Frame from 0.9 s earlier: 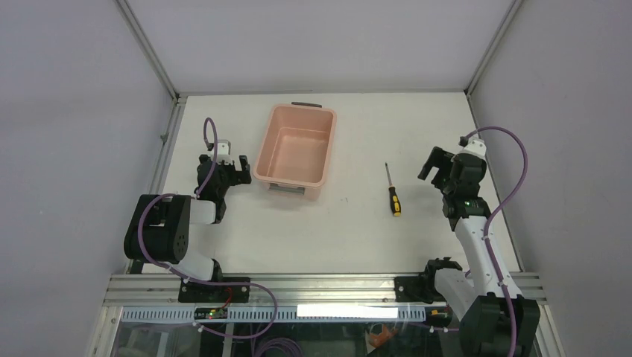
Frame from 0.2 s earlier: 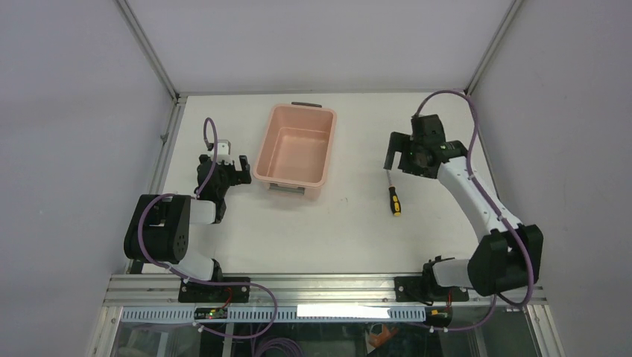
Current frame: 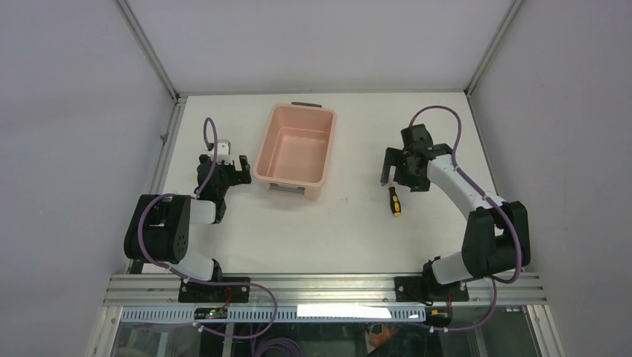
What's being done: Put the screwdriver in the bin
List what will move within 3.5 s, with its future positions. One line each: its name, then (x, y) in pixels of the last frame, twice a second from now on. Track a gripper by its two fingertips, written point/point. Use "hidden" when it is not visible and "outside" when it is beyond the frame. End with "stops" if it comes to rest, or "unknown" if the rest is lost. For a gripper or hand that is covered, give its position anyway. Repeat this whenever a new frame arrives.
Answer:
black and yellow screwdriver: (392, 190) (394, 189) (405, 155) (381, 111) (303, 113) (303, 160) (297, 164) (297, 164)
robot's right gripper: (384, 183)/(410, 189) (394, 201)/(398, 202) (402, 168)/(409, 169) (380, 127)/(387, 128) (300, 127)/(306, 128) (302, 172)/(308, 172) (293, 167)/(310, 165) (323, 112)/(354, 108)

